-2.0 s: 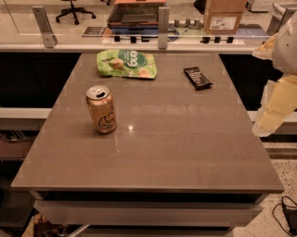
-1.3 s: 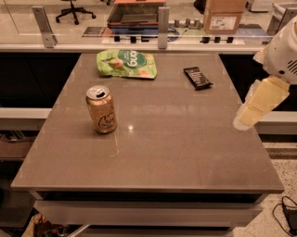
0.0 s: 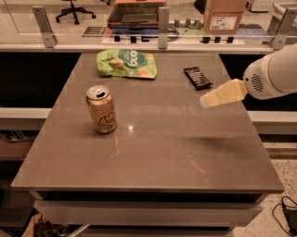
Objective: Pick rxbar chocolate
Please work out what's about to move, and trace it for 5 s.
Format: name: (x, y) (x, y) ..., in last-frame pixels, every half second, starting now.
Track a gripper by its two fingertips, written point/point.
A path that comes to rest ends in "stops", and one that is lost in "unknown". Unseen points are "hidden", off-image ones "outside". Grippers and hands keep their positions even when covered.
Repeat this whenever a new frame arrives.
robot gripper: (203, 102)/(249, 72) (198, 92)/(245, 73) (192, 85)/(238, 71) (187, 82)/(233, 68) (184, 82)/(228, 69) (180, 83)/(223, 71) (177, 85)/(218, 73) (175, 88)/(215, 75) (177, 88)/(215, 75) (179, 87)/(215, 75) (181, 85)/(207, 75)

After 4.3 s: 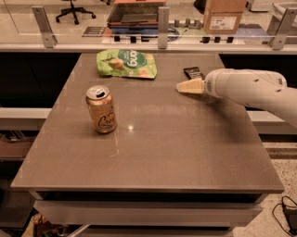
black RXBAR chocolate bar: (198, 78) (197, 79) (195, 80) (191, 82) (191, 82) (196, 76) (200, 69) (204, 62) (204, 56) (205, 51) (209, 44)
robot gripper: (178, 88)/(215, 75) (180, 86)/(211, 75) (183, 84)/(201, 76) (185, 83)/(194, 78) (185, 83)/(194, 78) (190, 78)/(199, 72) (196, 72)/(203, 65) (200, 66)/(207, 58) (202, 60)/(208, 52) (203, 55)/(210, 46) (207, 49)/(215, 38)

